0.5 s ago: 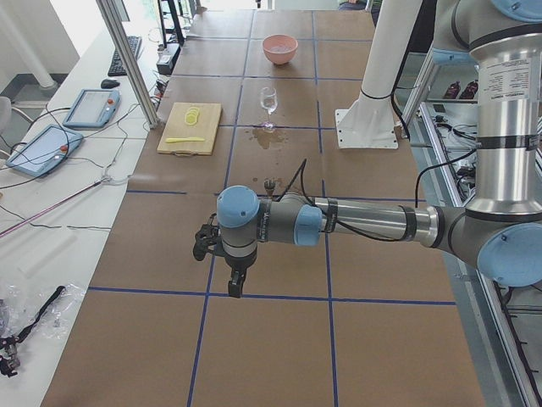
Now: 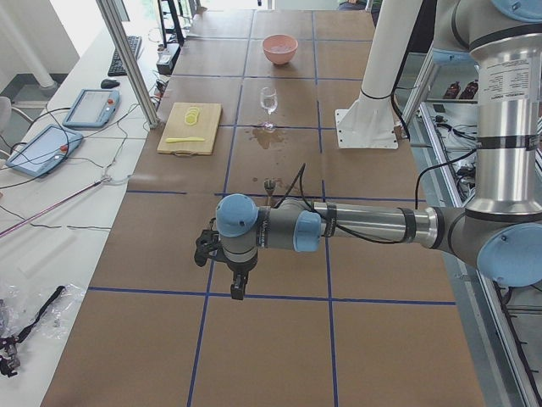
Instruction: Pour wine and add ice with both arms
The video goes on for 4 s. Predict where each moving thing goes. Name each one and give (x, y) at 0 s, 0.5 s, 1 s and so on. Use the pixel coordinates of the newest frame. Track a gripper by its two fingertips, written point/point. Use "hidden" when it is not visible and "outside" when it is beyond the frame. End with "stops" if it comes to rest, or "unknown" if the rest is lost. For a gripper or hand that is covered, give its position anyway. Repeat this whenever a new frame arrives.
robot's left gripper: (241, 293)/(248, 263) (234, 286)/(239, 256) (232, 284)/(237, 254) stops

